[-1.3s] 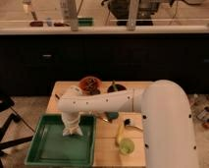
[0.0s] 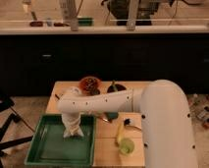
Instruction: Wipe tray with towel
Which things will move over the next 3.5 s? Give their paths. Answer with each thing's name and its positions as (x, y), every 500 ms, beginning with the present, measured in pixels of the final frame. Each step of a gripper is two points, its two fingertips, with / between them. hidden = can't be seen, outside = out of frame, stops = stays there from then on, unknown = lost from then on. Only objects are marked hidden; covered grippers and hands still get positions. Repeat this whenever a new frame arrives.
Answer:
white towel: (73, 133) (71, 132) (67, 136) (63, 144) (72, 142) (75, 136) (69, 138) (65, 141)
robot's right gripper: (70, 134)/(69, 133) (69, 133)/(68, 132) (63, 137)/(62, 136) (59, 146)/(58, 145) (68, 144)/(67, 143) (72, 138)/(70, 137) (66, 136)/(65, 135) (61, 143)/(60, 142)

